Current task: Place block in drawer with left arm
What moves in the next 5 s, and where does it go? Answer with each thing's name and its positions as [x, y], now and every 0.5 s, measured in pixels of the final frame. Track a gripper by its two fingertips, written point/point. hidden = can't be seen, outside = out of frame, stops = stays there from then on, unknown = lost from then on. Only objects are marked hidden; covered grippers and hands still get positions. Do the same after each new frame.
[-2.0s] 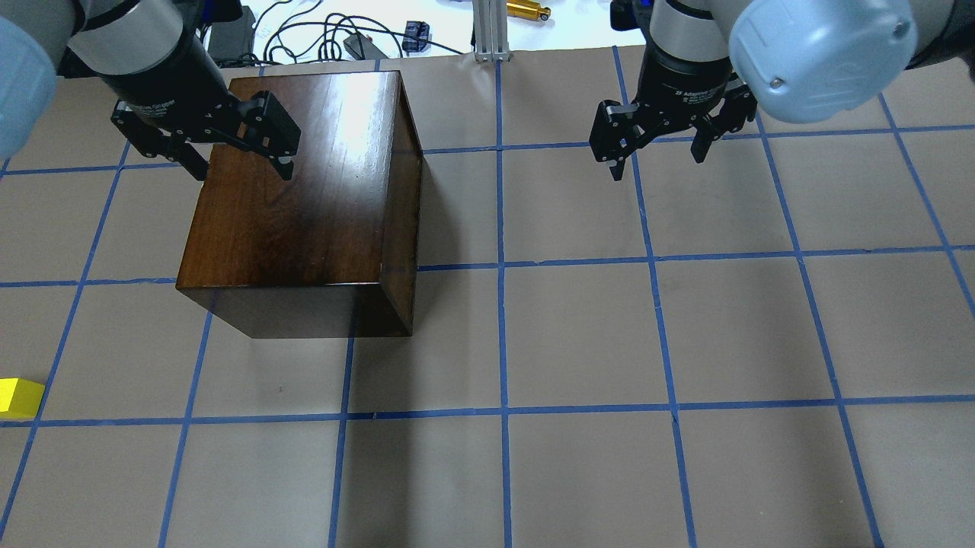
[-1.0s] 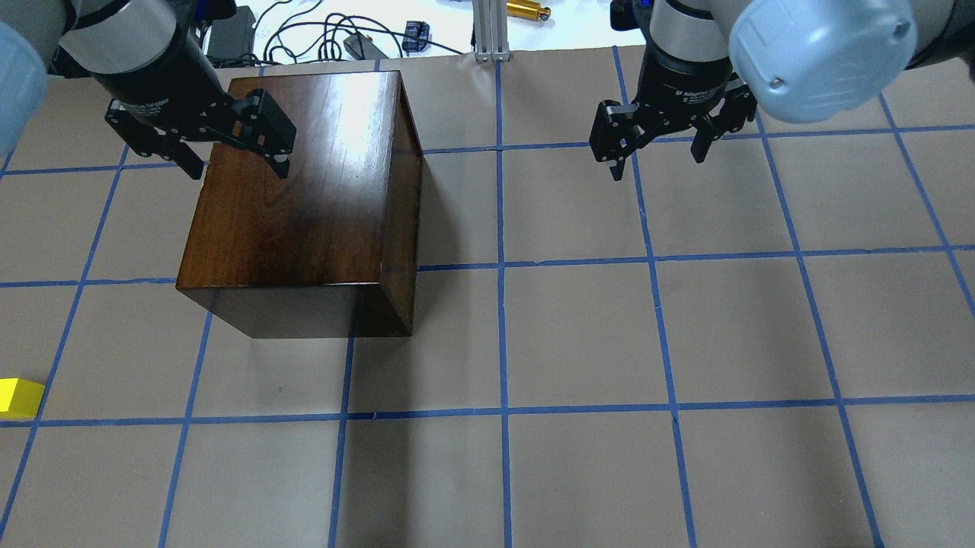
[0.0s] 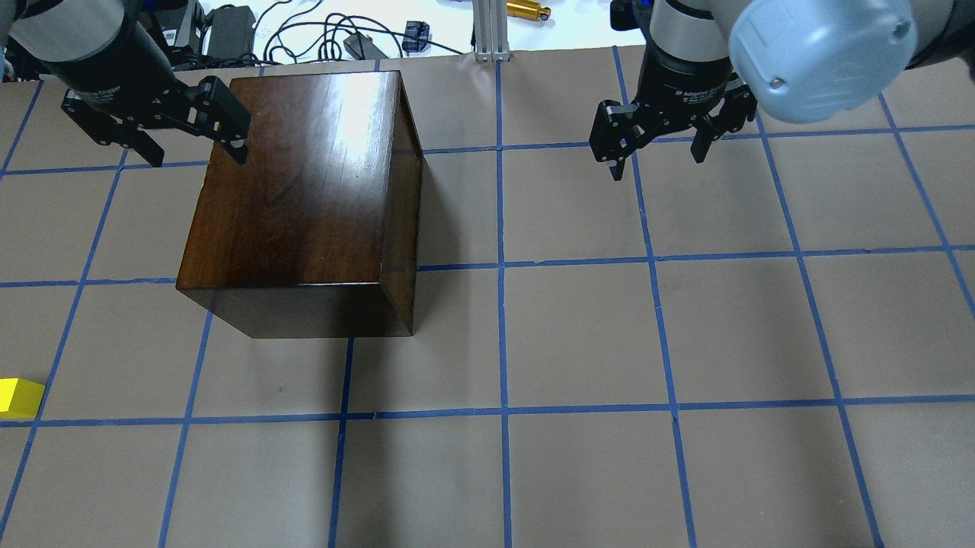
wooden drawer: [289, 205] [289, 205] [289, 205] [289, 205] [289, 205] [289, 205] [289, 205] [280, 205] [268, 205] [247, 206] [226, 207]
left gripper: [157, 164]/[241, 161] [80, 173]/[157, 163] [79, 188]/[147, 176] [127, 205]/[182, 192] [156, 218]/[201, 200] [168, 224]/[207, 200] [175, 228]/[211, 200] [168, 230]/[204, 196] [158, 231]/[193, 191] [135, 238]/[169, 197] [110, 244]/[143, 206]

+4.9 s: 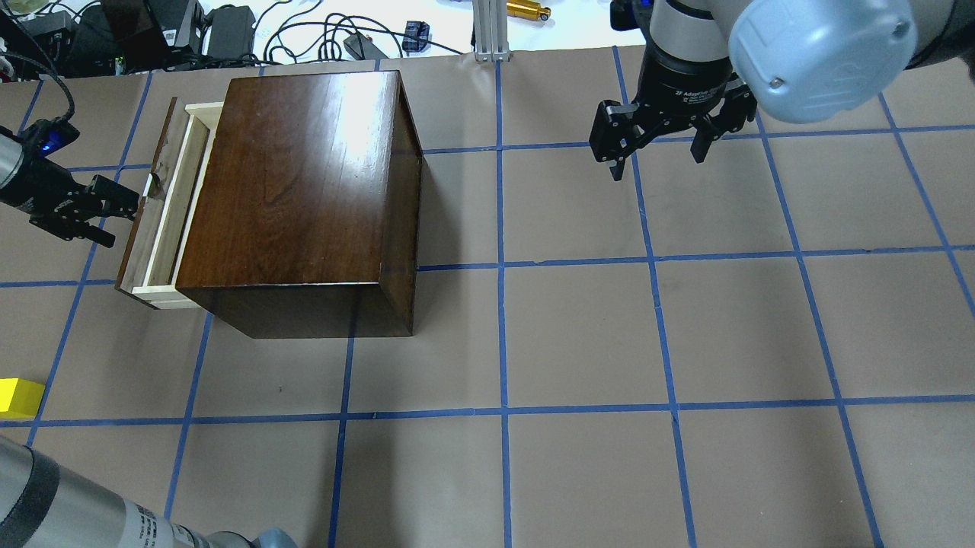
wooden drawer: [229, 207] [211, 207] [195, 209] stops
left gripper: [113, 244]/[146, 204] [94, 249]/[127, 213] [72, 253]/[103, 224] [52, 251]/[92, 234] [18, 250]/[50, 231] [0, 245]/[19, 226] [0, 227]/[41, 210] [73, 203]/[156, 188] [177, 185]/[260, 173] [204, 179]/[289, 170] [213, 173]/[298, 169]

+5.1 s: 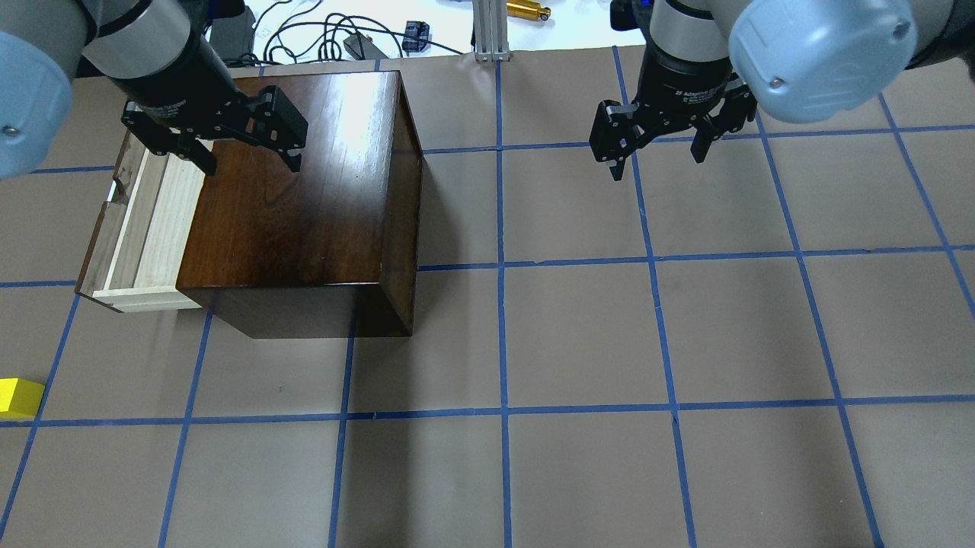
left gripper: [210, 172]/[296, 169] [140, 171]/[217, 177] [48, 194]/[97, 205] outside outside outside outside [0, 419]/[8, 364] [0, 424]/[14, 368] [0, 432]/[21, 374] [5, 436]/[27, 378]

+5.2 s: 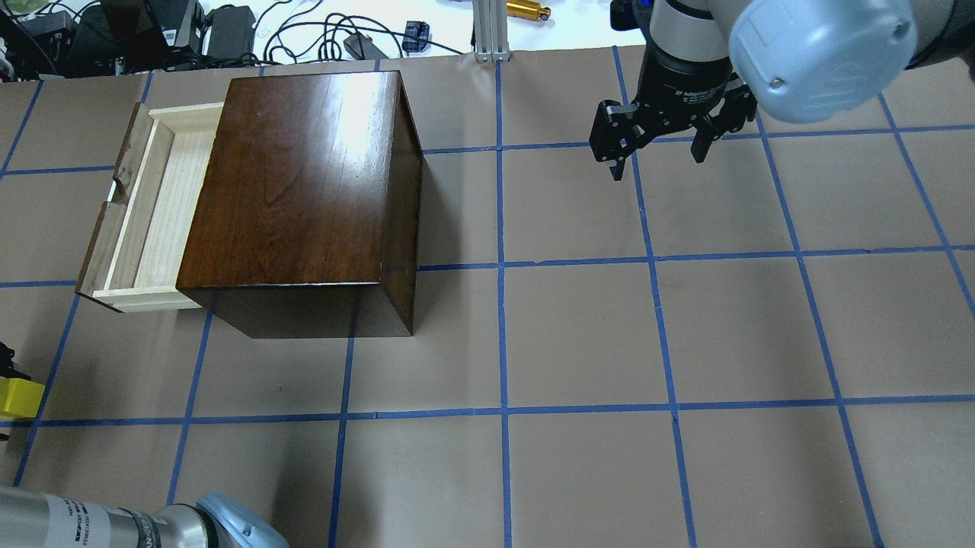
yellow block: [18, 399] [18, 400] [17, 402] [17, 403] [11, 394] [6, 387] hidden hidden [114, 164] [143, 175] [172, 195]
left gripper: [8, 437]/[29, 379] [9, 433]/[28, 381] [10, 430]/[28, 382] [11, 427]/[27, 383] [5, 417]/[20, 375] [0, 409]/[14, 368] outside outside [104, 187]/[119, 145] [136, 199]/[147, 156] [168, 219]/[180, 174]

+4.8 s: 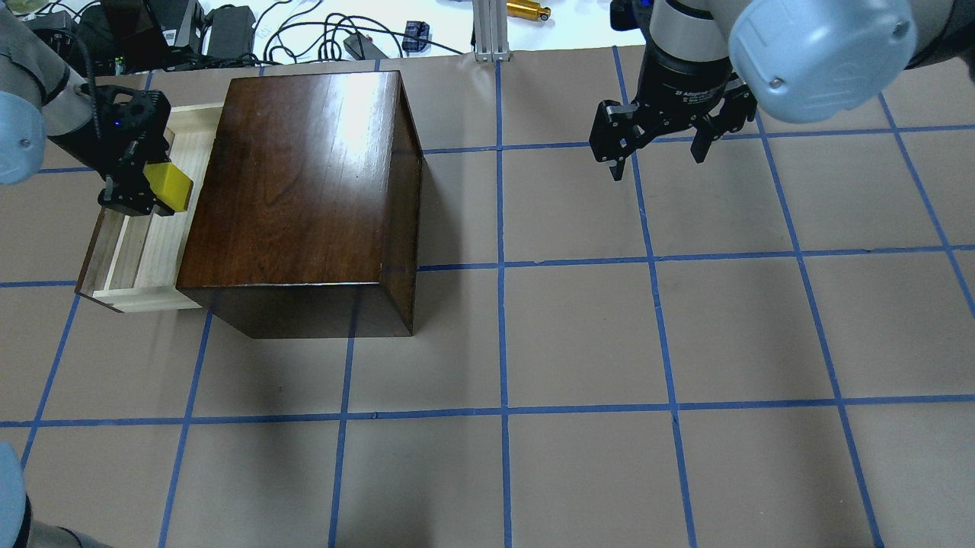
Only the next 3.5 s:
yellow block: [168, 187] [178, 205] stops
left gripper: [163, 210]/[172, 167] [175, 229]/[190, 181] [145, 220]/[150, 162] [129, 207]/[108, 151] [148, 180]/[176, 162] [193, 173]/[274, 174] [248, 191]/[333, 182] [244, 196]/[329, 189]

